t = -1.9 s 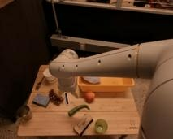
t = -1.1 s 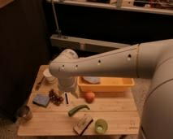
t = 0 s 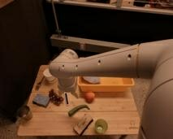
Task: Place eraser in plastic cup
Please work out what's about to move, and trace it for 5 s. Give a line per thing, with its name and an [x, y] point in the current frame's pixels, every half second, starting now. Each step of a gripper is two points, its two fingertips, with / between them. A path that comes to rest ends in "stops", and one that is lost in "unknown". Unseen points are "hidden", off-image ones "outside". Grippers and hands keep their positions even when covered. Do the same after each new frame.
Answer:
robot's right gripper: [60, 94]/[78, 96] [61, 95]/[78, 97] [62, 96]/[80, 99] [72, 98]/[89, 101] [78, 96]/[94, 100] [80, 101]/[97, 105] [84, 102]/[100, 108] [84, 105]/[100, 112] [82, 107]/[97, 113] [79, 110]/[94, 117] [80, 112]/[95, 119]

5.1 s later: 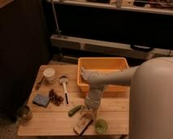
wooden board eraser: [83, 125] [83, 125] [83, 125] [80, 123] [80, 106] [86, 99] [89, 104] [99, 109] [104, 114] [105, 117] [105, 119]
robot's right gripper: [80, 113]/[95, 119] [80, 115]/[95, 121] [83, 118]/[89, 120] [83, 115]/[84, 116] [84, 100]/[85, 100] [89, 95]/[90, 96] [93, 99]/[94, 99] [103, 104]/[105, 104] [109, 109]/[110, 109] [110, 113]/[111, 113] [109, 115]/[111, 116]

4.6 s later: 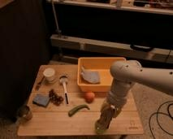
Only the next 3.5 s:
wooden board eraser: [106, 118] [105, 120] [104, 121] [104, 121] [104, 121] [104, 121] [104, 120] [104, 119]
robot's right gripper: [110, 113]/[111, 114] [109, 116]/[110, 116] [108, 117]/[109, 117] [107, 117]/[109, 117] [108, 116]/[109, 116] [101, 115]/[114, 119] [95, 112]/[116, 118] [93, 111]/[114, 117]

